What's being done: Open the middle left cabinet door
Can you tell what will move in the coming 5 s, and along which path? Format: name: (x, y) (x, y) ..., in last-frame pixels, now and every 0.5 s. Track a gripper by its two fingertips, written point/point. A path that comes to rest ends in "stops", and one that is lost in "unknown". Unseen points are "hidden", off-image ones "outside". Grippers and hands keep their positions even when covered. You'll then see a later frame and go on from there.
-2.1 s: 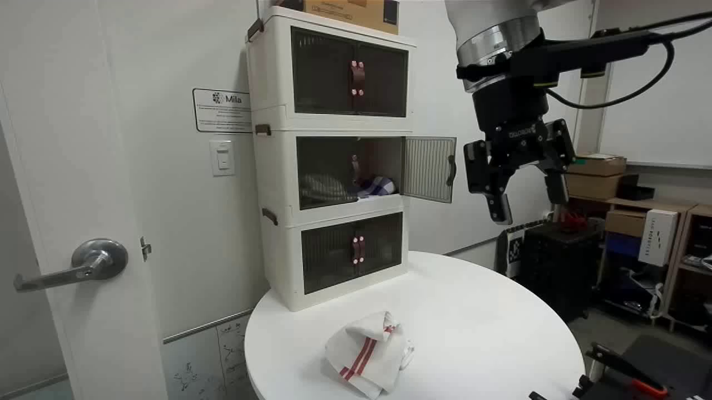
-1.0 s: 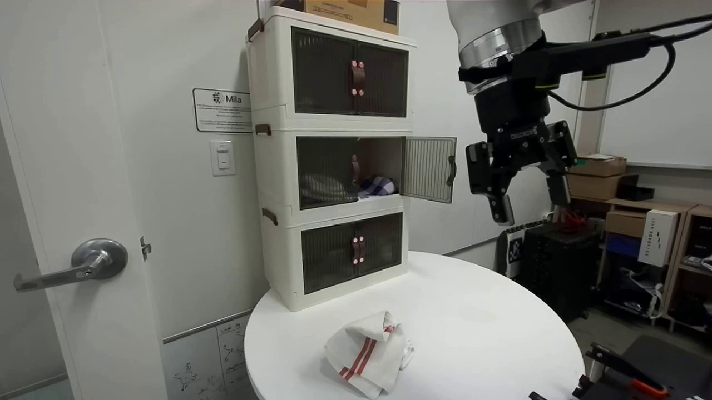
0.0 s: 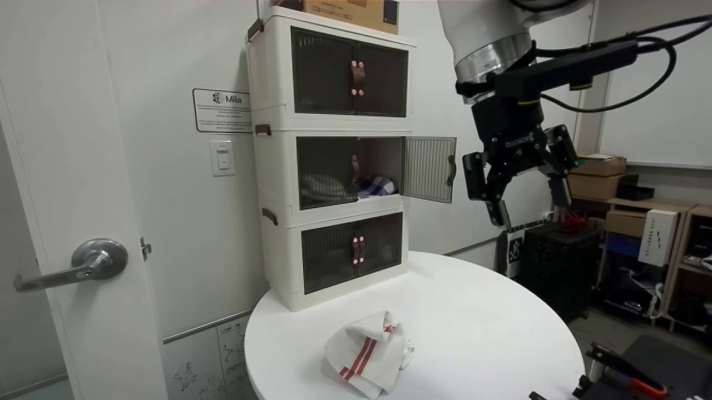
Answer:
gripper: (559, 206)/(505, 227) (528, 176)/(486, 204) (506, 144)/(476, 175) (479, 136)/(457, 169) (446, 142)/(427, 173) (418, 139)/(398, 166) (400, 138)/(379, 162) (385, 142)/(363, 164) (380, 148)/(359, 168) (375, 151)/(355, 170) (376, 153)/(355, 172)

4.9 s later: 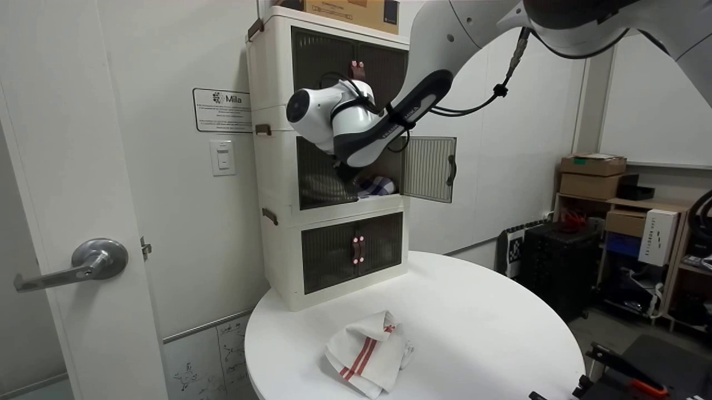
gripper: (376, 152)/(355, 172) (370, 151)/(349, 170) (371, 151)/(350, 170) (369, 158)/(357, 170) (363, 170)/(361, 171) (370, 172)/(366, 177) (379, 191)/(365, 210) (381, 195)/(364, 221) (403, 150)/(390, 175) (406, 129)/(394, 153) (393, 124)/(385, 144)

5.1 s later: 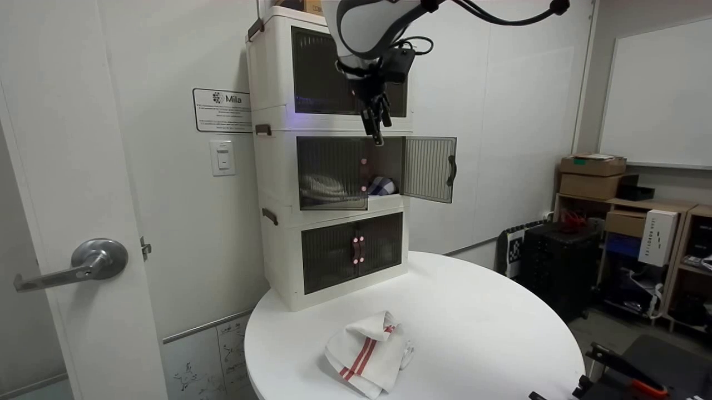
translucent ribbed cabinet door with brown handle: (333, 173) (333, 173) (333, 173) (332, 174) (330, 175) (328, 176) (321, 177) (315, 178) stops
gripper: (389, 126)/(381, 144) (377, 133)/(373, 150) (368, 137)/(363, 153) (361, 145)/(355, 159) (351, 148)/(339, 159) (352, 145)/(332, 155) (348, 148)/(323, 158) (337, 153)/(309, 163) (344, 147)/(314, 156) (366, 112)/(335, 118) (378, 97)/(346, 103)

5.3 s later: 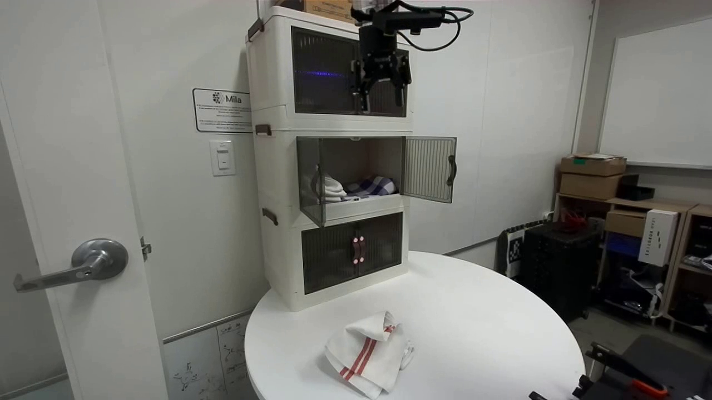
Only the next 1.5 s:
gripper: (400, 106)/(369, 114) (431, 121)/(403, 132) (455, 133)/(433, 144) (490, 142)/(471, 150)

